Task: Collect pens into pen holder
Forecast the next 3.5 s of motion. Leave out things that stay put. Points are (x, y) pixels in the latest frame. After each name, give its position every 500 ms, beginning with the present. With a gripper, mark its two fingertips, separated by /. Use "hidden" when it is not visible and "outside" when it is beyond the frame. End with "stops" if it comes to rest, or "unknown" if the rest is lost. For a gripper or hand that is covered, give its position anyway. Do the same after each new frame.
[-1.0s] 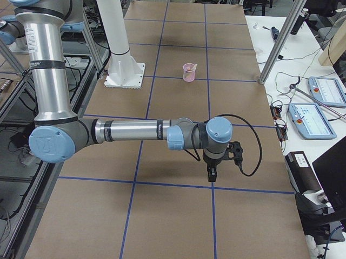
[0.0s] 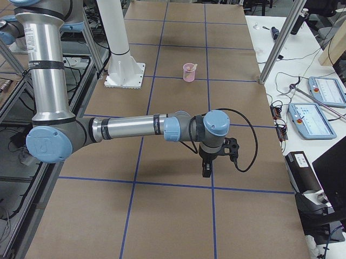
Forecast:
robot's right gripper: (205, 156)/(205, 174) (204, 157)/(204, 176) (201, 159)/(201, 178) (203, 157)/(204, 176) (203, 156)/(205, 174) (197, 155)/(197, 173) stops

